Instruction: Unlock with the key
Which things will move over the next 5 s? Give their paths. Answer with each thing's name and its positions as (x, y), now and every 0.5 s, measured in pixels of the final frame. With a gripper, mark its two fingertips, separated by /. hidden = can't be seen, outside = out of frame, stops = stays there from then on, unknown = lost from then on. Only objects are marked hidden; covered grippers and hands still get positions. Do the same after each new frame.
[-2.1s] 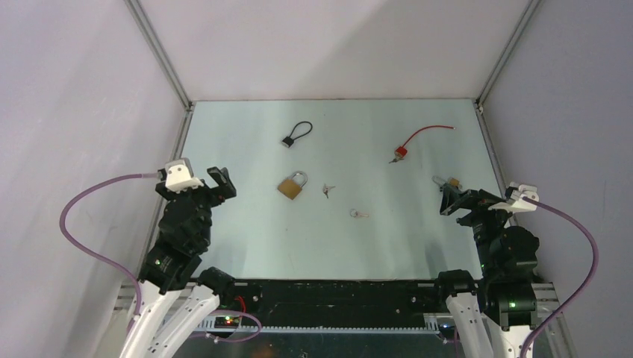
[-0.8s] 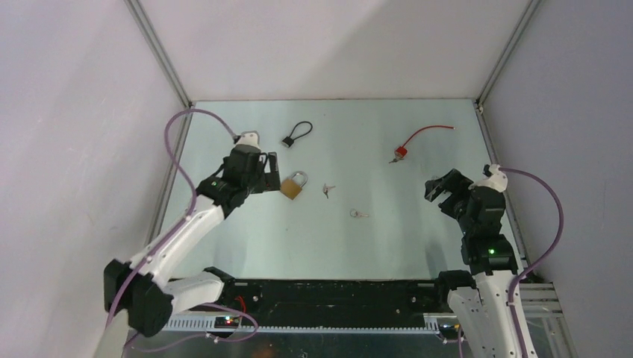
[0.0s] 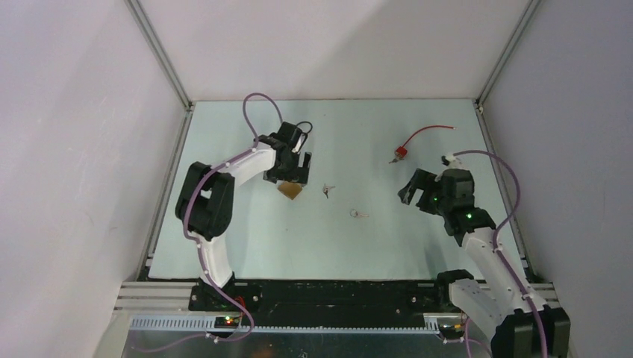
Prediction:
large brass padlock: (293, 185) (293, 185) (294, 194) (296, 200) (299, 203) stops
silver key with ring: (359, 214) (359, 214) (359, 214) (359, 214) (359, 215) (358, 218) (355, 219) (353, 223) hidden hidden (362, 230)
robot's left gripper: (277, 182)/(302, 185) (282, 187)/(302, 193) (287, 199)/(303, 199) (291, 211)/(306, 202) (291, 214)/(309, 203) (285, 200)/(305, 189) (260, 184)/(282, 178) (244, 180)/(269, 178) (244, 180)/(269, 178) (247, 184)/(272, 182) (252, 191)/(276, 188)
robot's right gripper: (400, 193)/(424, 201) (375, 204)/(400, 202) (359, 209)/(384, 201) (351, 209)/(366, 203) (351, 218)/(363, 212) (348, 220)/(357, 216) (342, 216)/(352, 211) (338, 225)/(346, 219) (356, 237)/(365, 230) (360, 223)/(369, 218) (359, 230)/(368, 225)

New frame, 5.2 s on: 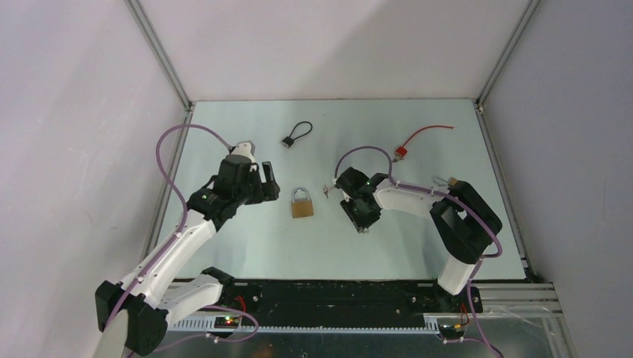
silver key with ring: (362, 230) hidden (356, 225) (356, 226) (355, 227) (353, 227) (350, 226) (344, 214) (333, 185) (328, 167) (331, 164)
robot's left gripper: (254, 191)/(278, 188) (256, 192)/(279, 188) (262, 190)/(285, 185) (267, 192)/(289, 186) (268, 193)/(289, 187) (269, 193)/(290, 188) (269, 195)/(290, 189) (272, 195)/(293, 189) (286, 186)/(302, 181) (292, 169)/(307, 172) (303, 162)/(319, 180)
robot's right gripper: (360, 230)/(366, 226) (360, 230)/(363, 228) (356, 221)/(356, 221) (358, 221)/(369, 215) (358, 227)/(368, 222) (357, 228)/(364, 224) (355, 224)/(358, 223) (349, 215)/(349, 215) (333, 182)/(333, 182) (329, 162)/(329, 162) (333, 161)/(333, 161)

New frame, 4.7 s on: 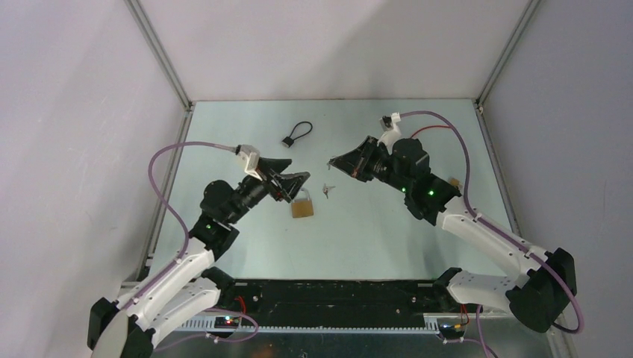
silver key with ring: (329, 164) (331, 164) (332, 166) (334, 169) (338, 176) (331, 197) (325, 214) (322, 215) (323, 206) (323, 179) (318, 163)
robot's left gripper: (292, 160)/(309, 172) (319, 165)/(332, 183) (329, 163)/(336, 172) (334, 166)/(335, 167) (338, 177)/(338, 177) (329, 207)/(329, 207) (322, 219)/(322, 219) (321, 219)/(321, 219) (317, 206)/(319, 216) (297, 166)/(309, 174) (299, 157)/(303, 158)
robot's right gripper: (332, 161)/(332, 161) (334, 161)/(334, 161) (334, 162)/(334, 162) (335, 165)/(335, 165) (341, 169)/(356, 167) (338, 202)/(346, 185) (325, 210)/(329, 194) (323, 214)/(324, 207) (326, 206)/(326, 206) (327, 176)/(327, 176) (321, 164)/(321, 164)

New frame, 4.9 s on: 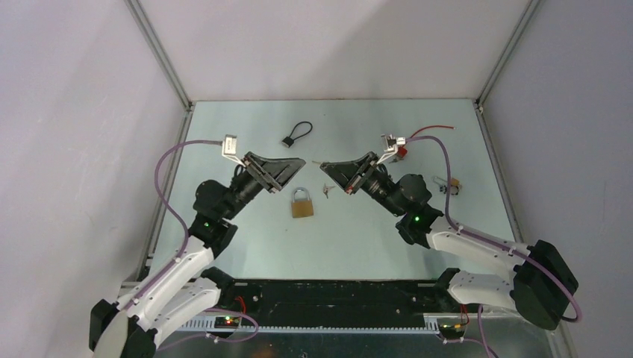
silver key with ring: (318, 163) (315, 163) (313, 164) (311, 164) (311, 167) (317, 186) (318, 184) (319, 184) (319, 184) (320, 184) (324, 186)
robot's left gripper: (299, 158)/(303, 159) (305, 156)/(306, 155) (310, 156)/(310, 156) (310, 156)/(310, 156) (307, 153)/(307, 153) (316, 181)/(316, 181) (319, 178)/(319, 178) (322, 175)/(322, 175) (321, 175)/(321, 175) (307, 166)/(314, 171) (264, 179)/(283, 171)
robot's right gripper: (322, 164)/(322, 164) (318, 164)/(318, 164) (314, 165)/(314, 165) (313, 166)/(313, 166) (322, 172)/(329, 167) (318, 180)/(322, 173) (317, 184)/(319, 178) (317, 185)/(318, 183) (318, 185)/(318, 184) (320, 185)/(320, 185) (325, 188)/(325, 188)

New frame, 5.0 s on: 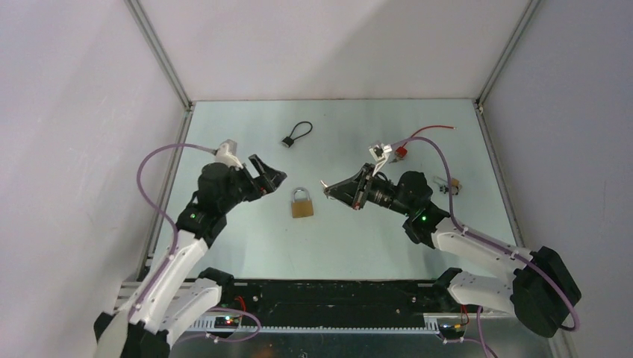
large brass padlock: (302, 203) (302, 203) (302, 203) (302, 203) (301, 200) (298, 192) (295, 184) (294, 179) stops
silver key with ring: (324, 186) (332, 194) (336, 199) (336, 200) (332, 201) (324, 200) (315, 199) (309, 198) stops
robot's left gripper: (264, 182)/(284, 174) (270, 211)/(295, 202) (285, 212)/(310, 205) (289, 210)/(312, 205) (293, 208)/(310, 204) (289, 192)/(305, 181) (289, 186)/(304, 173) stops
robot's right gripper: (326, 189)/(326, 189) (335, 197)/(335, 197) (338, 202)/(338, 201) (338, 203)/(338, 203) (336, 204)/(336, 204) (329, 204)/(329, 204) (315, 202)/(315, 202) (310, 201)/(310, 201) (307, 198)/(307, 198) stops

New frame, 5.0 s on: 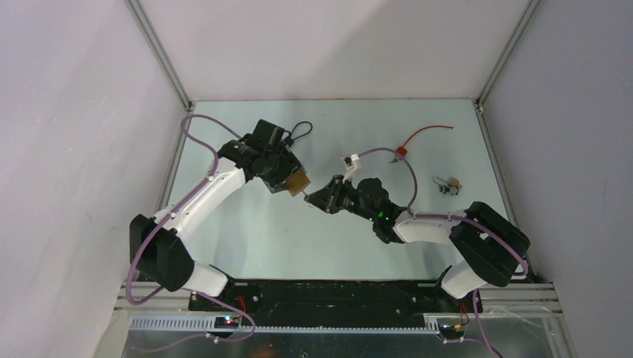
large brass padlock: (294, 179) (295, 179) (296, 178) (298, 175) (302, 170) (304, 164) (302, 173) (302, 175) (300, 173) (304, 171) (307, 168)
silver key with ring: (306, 196) (305, 195) (304, 193) (305, 188) (309, 183) (314, 180) (313, 188) (311, 191) (307, 187) (313, 184) (314, 182)
robot's left gripper: (289, 186)/(304, 172) (288, 184)/(304, 172) (289, 184)/(305, 172) (291, 183)/(306, 171) (298, 175)/(312, 164) (301, 163)/(313, 154) (297, 178)/(310, 169) (296, 179)/(309, 169) (293, 177)/(306, 167) (263, 154)/(278, 142) (282, 158)/(296, 149)
robot's right gripper: (306, 196)/(307, 196) (306, 196)/(306, 196) (305, 192)/(305, 192) (304, 188)/(304, 188) (309, 180)/(309, 180) (311, 172)/(311, 172) (312, 175)/(321, 164) (305, 182)/(315, 173) (302, 180)/(303, 180) (308, 180)/(310, 179) (309, 177)/(310, 176)

